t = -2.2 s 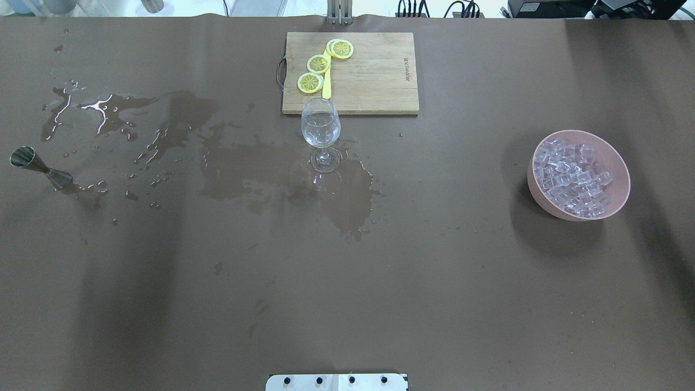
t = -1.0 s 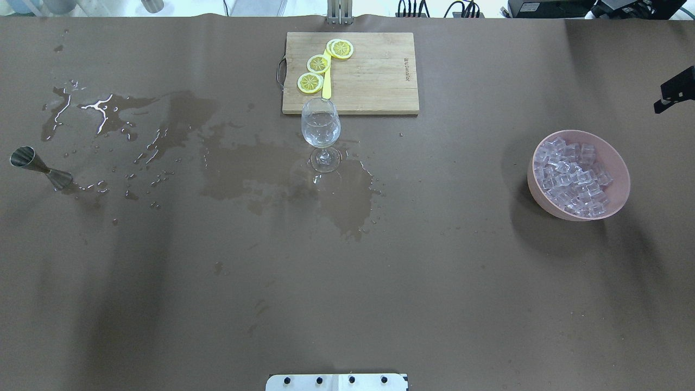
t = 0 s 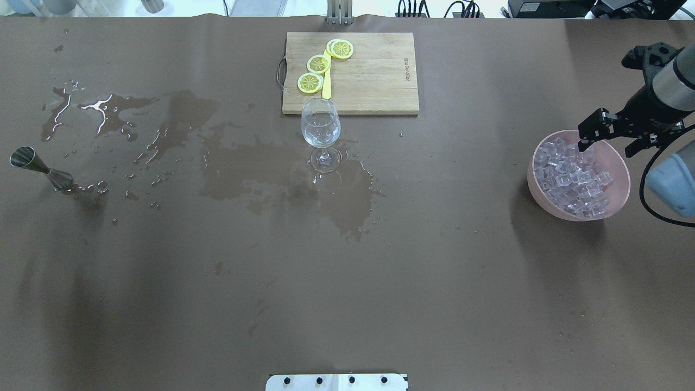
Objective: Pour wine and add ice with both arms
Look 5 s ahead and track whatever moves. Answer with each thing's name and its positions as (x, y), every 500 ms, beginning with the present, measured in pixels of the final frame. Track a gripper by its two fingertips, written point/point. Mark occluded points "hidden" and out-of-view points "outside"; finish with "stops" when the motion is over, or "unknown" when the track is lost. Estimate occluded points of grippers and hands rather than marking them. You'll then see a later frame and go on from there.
robot's left gripper: outside outside outside/(0, 195) (15, 189)/(44, 193) (22, 180)/(52, 184) (20, 177)/(49, 181) (25, 168)/(53, 173) (26, 161)/(57, 168) (37, 169)/(68, 176) (39, 168)/(67, 175) (40, 163)/(67, 168)
robot's right gripper: (580, 148)/(625, 153) (574, 164)/(617, 166) (565, 167)/(605, 170) (557, 175)/(593, 177) (561, 178)/(593, 180) (564, 179)/(594, 181) (567, 178)/(593, 180) (570, 173)/(597, 175) (571, 169)/(598, 171) stops

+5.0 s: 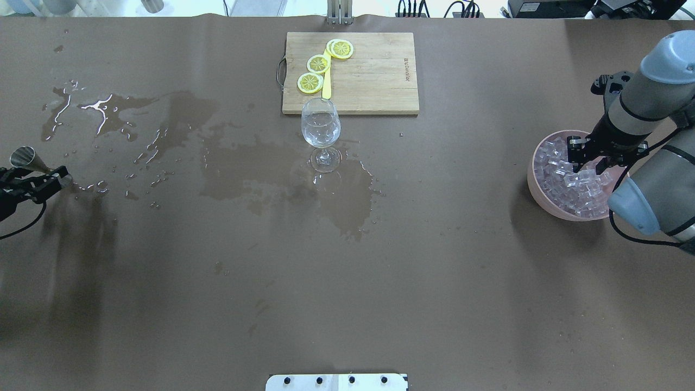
steel jigger: (42, 169) (42, 169) (42, 169) (42, 169) (42, 169) (42, 168) (46, 168) (52, 168) (59, 157) (81, 123) (120, 92)
clear ice cube: (586, 172) (587, 171) (587, 171) (587, 171) (598, 154) (607, 129) (612, 110) (613, 105) (615, 103) (614, 99) (613, 95)
robot's left gripper: (39, 163)/(67, 169) (42, 160)/(70, 165) (45, 160)/(70, 165) (49, 161)/(67, 164) (51, 161)/(66, 164) (55, 161)/(63, 163) (57, 162)/(64, 163) (66, 163)/(73, 165) (74, 151)/(82, 153) (98, 119)/(106, 120) (136, 90)/(144, 91)
robot's right gripper: (575, 169)/(595, 170) (574, 172)/(594, 173) (575, 174)/(592, 175) (578, 170)/(591, 171) (588, 152)/(602, 153) (599, 124)/(613, 126) (600, 109)/(614, 111) (603, 103)/(618, 105) (604, 101)/(618, 104) (604, 97)/(619, 100) (603, 94)/(617, 97)

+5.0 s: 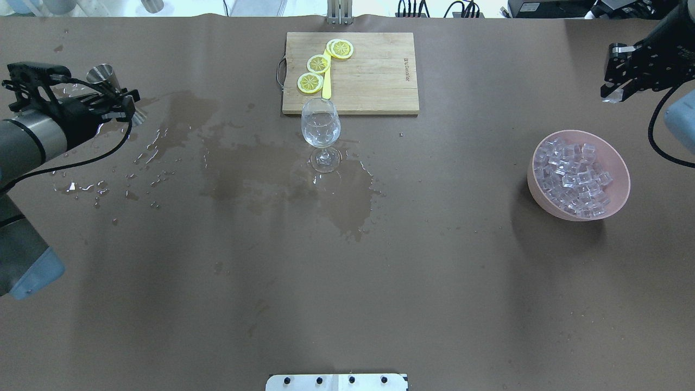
steel jigger: (116, 95) (167, 64) (204, 68) (231, 82) (254, 89) (269, 90) (276, 90) (284, 93) (290, 101) stops
clear ice cube: (614, 96) (609, 92) (605, 90) (604, 89) (604, 90) (601, 91) (597, 93) (580, 97) (565, 99) (550, 102) (535, 106)
robot's left gripper: (132, 92)/(141, 93) (180, 64)/(189, 64) (214, 68)/(223, 68) (238, 83)/(247, 84) (252, 90)/(263, 93) (266, 87)/(276, 92) (267, 87)/(276, 93) (266, 88)/(274, 96) (278, 99)/(285, 107) stops
robot's right gripper: (603, 94)/(617, 97) (599, 89)/(613, 92) (595, 87)/(609, 90) (594, 87)/(608, 90) (593, 87)/(608, 91) (593, 88)/(608, 91) (590, 90)/(604, 93) (571, 94)/(585, 97) (554, 95)/(568, 99) (539, 100)/(553, 104) (521, 111)/(535, 113)

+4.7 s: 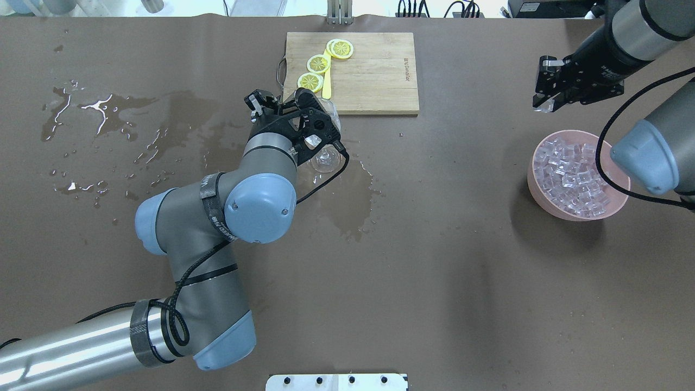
steel jigger: (290, 105) (286, 100) (282, 95) (278, 92) (279, 88) (286, 85) (284, 86) (282, 82) (280, 76) (286, 75) (294, 80)
clear ice cube: (544, 105) (530, 107) (516, 108) (508, 97) (511, 89) (517, 81) (518, 81) (512, 81) (503, 81) (493, 79) (467, 69)
robot's left gripper: (278, 100)/(285, 109) (277, 94)/(283, 103) (276, 86)/(282, 95) (272, 82)/(276, 91) (273, 76)/(277, 86) (279, 72)/(281, 82) (277, 73)/(279, 83) (275, 67)/(275, 77) (274, 61)/(273, 71) (284, 55)/(285, 65) (296, 81)/(301, 90)
robot's right gripper: (534, 103)/(548, 107) (513, 112)/(527, 114) (506, 106)/(520, 108) (499, 95)/(513, 96) (500, 85)/(514, 87) (506, 79)/(520, 80) (507, 78)/(521, 80) (508, 81)/(522, 82) (498, 79)/(512, 80) (483, 77)/(497, 78) (460, 65)/(475, 66)

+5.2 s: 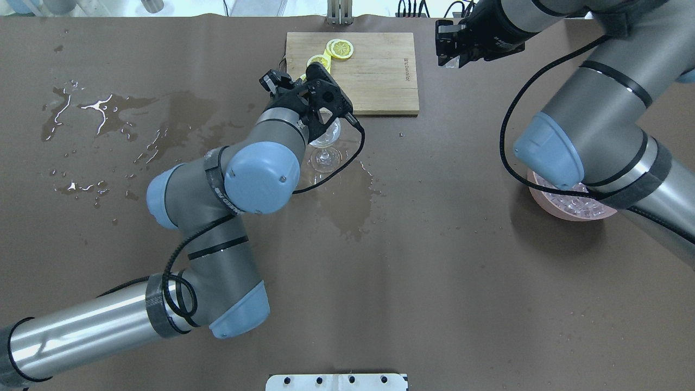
steel jigger: (295, 84) (243, 69) (183, 60) (111, 62) (54, 80) (26, 112) (18, 121) (14, 126) (16, 131) (22, 133) (24, 134)
clear ice cube: (451, 63) (417, 58) (383, 59) (349, 74) (324, 92) (320, 101) (320, 117) (320, 128) stops
robot's left gripper: (298, 83)/(305, 92) (254, 58)/(263, 66) (177, 59)/(185, 66) (106, 52)/(116, 56) (67, 78)/(76, 80) (39, 109)/(47, 111) (30, 117)/(38, 119) (24, 124)/(32, 126) (27, 130)/(35, 132) (33, 133)/(41, 135) (34, 131)/(43, 133)
robot's right gripper: (443, 60)/(457, 62) (416, 55)/(431, 57) (373, 53)/(387, 54) (334, 57)/(348, 57) (318, 91)/(332, 91) (314, 97)/(328, 96) (311, 98)/(331, 97) (321, 79)/(345, 79) (422, 53)/(449, 53) (552, 46)/(583, 43) (638, 51)/(673, 44)

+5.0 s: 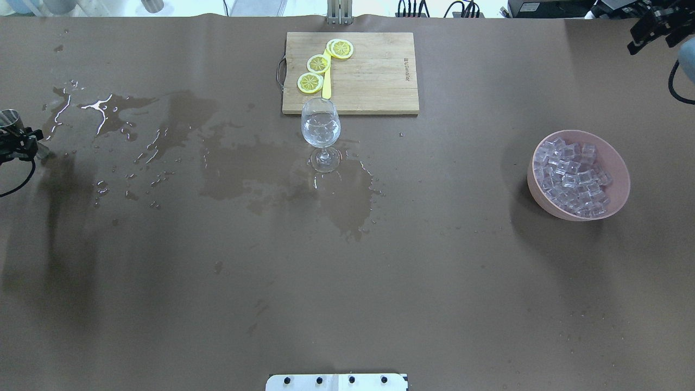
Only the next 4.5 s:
robot's left gripper: (34, 131)/(42, 133) (34, 130)/(43, 133) (32, 129)/(47, 133) (23, 130)/(54, 138) outside/(32, 152) outside outside outside outside outside
robot's right gripper: (632, 51)/(668, 44) (682, 64)/outside outside outside outside stops

